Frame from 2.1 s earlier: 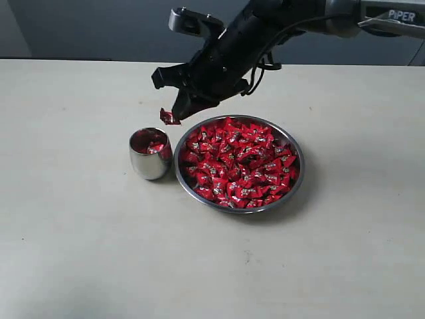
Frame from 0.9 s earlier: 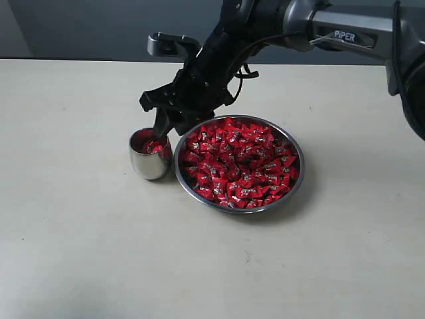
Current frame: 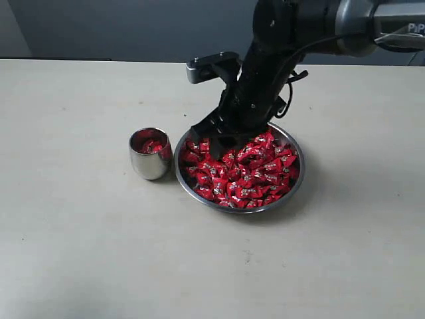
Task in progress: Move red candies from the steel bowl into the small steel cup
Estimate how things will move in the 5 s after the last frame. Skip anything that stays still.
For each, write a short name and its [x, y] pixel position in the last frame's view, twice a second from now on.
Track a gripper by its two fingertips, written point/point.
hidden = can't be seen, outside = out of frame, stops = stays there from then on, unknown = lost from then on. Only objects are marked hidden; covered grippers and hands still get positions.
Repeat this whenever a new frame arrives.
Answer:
red wrapped candy: [246, 193] [246, 193] [246, 193] hidden [249, 193] hidden [243, 175] [217, 144] [180, 141] [152, 145] [153, 147]
robot's right gripper: [210, 158]/[231, 149] [229, 182]/[250, 172] [221, 175]/[243, 166] [241, 196]/[253, 188] [250, 168]/[250, 168] [245, 200]/[262, 188] [252, 190]/[252, 189] [226, 147]/[226, 147] [156, 120]/[157, 120] [142, 140]/[161, 135] [199, 123]/[219, 115]

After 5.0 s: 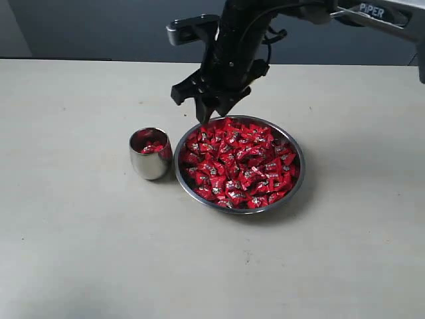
red wrapped candy: [248, 179] [248, 179] [248, 181] [246, 178] [211, 124] [153, 128] [146, 133] [151, 133] stops
red wrapped candy: [245, 173] [245, 173] hidden hidden [246, 175] [246, 175] [246, 175] [246, 175] [246, 175] [244, 177] [237, 164]
robot's right gripper: [199, 123]/[219, 115] [244, 155]/[264, 149] [240, 174]/[262, 165] [244, 182]/[253, 179] [217, 123]/[228, 121] [140, 125]/[151, 121] [155, 116]/[178, 108] [225, 130]/[246, 123] [246, 175]/[267, 167] [235, 176]/[256, 168] [242, 181]/[250, 178]

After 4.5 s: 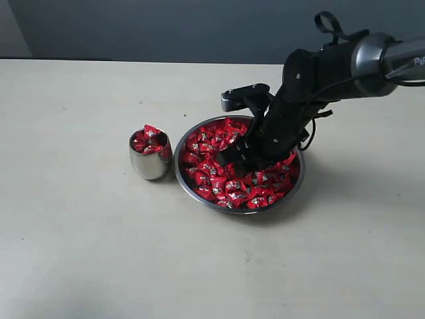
red wrapped candy: [244, 177] [237, 164] [230, 151] [203, 144] [162, 141] [154, 140] stops
robot's right gripper: [235, 176]/[256, 168] [242, 181]/[250, 178] [241, 149]/[250, 146] [182, 117]/[191, 116] [148, 137]/[156, 134] [166, 116]/[187, 110] [238, 159]/[258, 153] [239, 164]/[257, 158] [240, 171]/[250, 168] [241, 141]/[251, 138] [232, 162]/[245, 157]

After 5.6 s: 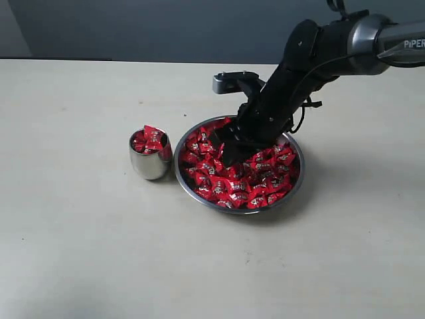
red wrapped candy: [224, 161] [223, 140] [222, 118] [159, 111] [144, 133] [142, 139] [142, 136] stops
robot's right gripper: [222, 164]/[236, 160] [221, 166]/[228, 164] [222, 111]/[222, 111] [151, 97]/[151, 97] [143, 130]/[143, 130] [139, 132]/[148, 129] [152, 89]/[165, 84] [226, 43]/[226, 43] [234, 54]/[235, 54] [266, 55]/[266, 55] [359, 64]/[359, 64]

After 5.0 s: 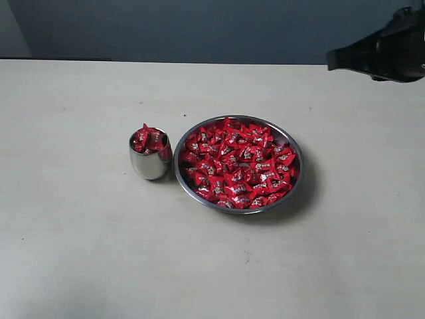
robot's right gripper: [359, 64]/[359, 64] outside outside outside outside outside stops

